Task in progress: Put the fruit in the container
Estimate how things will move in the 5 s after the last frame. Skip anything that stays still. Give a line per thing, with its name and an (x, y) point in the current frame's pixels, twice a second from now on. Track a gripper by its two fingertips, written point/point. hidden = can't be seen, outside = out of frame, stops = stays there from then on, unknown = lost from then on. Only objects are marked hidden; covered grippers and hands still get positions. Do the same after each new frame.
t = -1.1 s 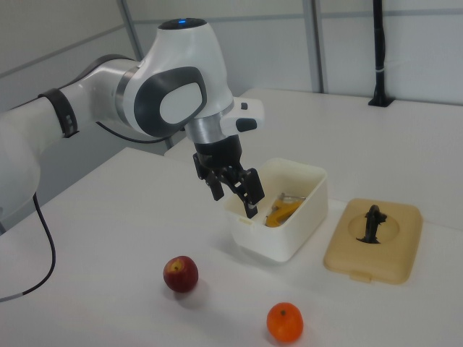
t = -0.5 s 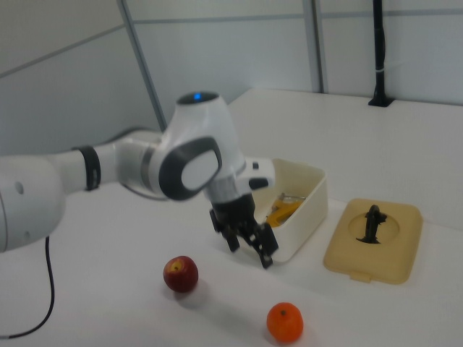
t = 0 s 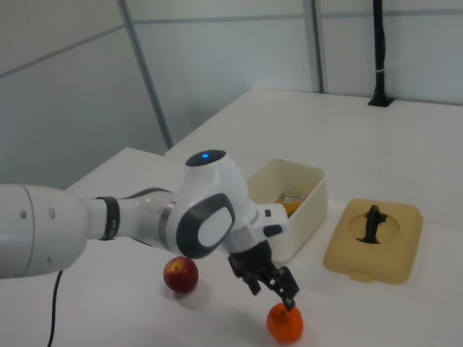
orange: (285, 322) (286, 324) (285, 282) (277, 241) (263, 202) (270, 210) (277, 219) (284, 228) stops
red apple: (181, 274) (181, 274) (181, 274) (181, 274) (181, 274) (181, 274) (181, 274) (181, 274) (183, 272) (190, 266) (214, 248)
gripper: (289, 305)/(258, 292) (305, 328)/(273, 317) (304, 313)/(278, 304) (288, 226)/(267, 210) (270, 211)/(255, 195) (273, 206)/(255, 187) (222, 227)/(201, 215) (190, 260)/(169, 251) (191, 280)/(169, 274) (196, 263)/(176, 257) (227, 206)/(208, 194)

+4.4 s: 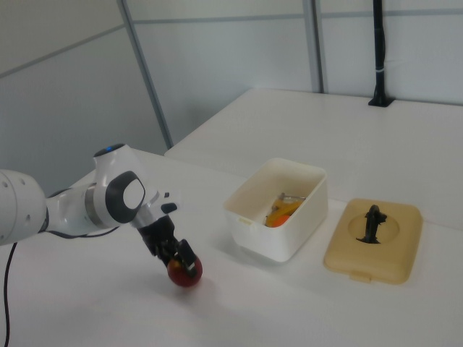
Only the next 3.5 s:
red apple: (184, 270) (209, 251) (233, 233) (252, 219) stops
gripper: (193, 275)/(173, 269) (220, 213)/(202, 202) (253, 200)/(237, 184) (259, 204)/(243, 186) (243, 219)/(220, 207) (243, 225)/(214, 216) (250, 227)/(219, 218) unknown

